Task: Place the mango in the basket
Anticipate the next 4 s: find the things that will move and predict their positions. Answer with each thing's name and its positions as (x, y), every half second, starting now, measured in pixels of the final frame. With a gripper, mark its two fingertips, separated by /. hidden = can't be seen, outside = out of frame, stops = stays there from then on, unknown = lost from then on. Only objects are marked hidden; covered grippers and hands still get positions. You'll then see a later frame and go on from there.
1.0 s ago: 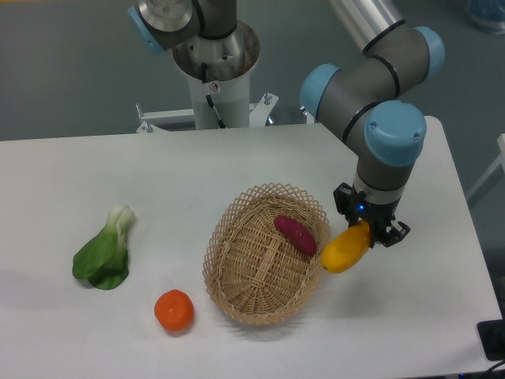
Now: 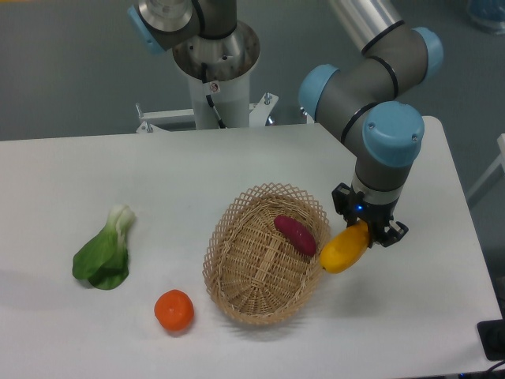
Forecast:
yellow mango: (345, 247) (309, 240) (271, 241) (250, 255) stops
gripper: (368, 240)/(355, 231) (340, 226)/(329, 217) (293, 234)/(282, 222) (270, 254)/(255, 239) (274, 259)/(245, 231) (314, 261)/(279, 235) (361, 259)/(323, 231) (397, 248)/(360, 216) (400, 246)/(364, 214)

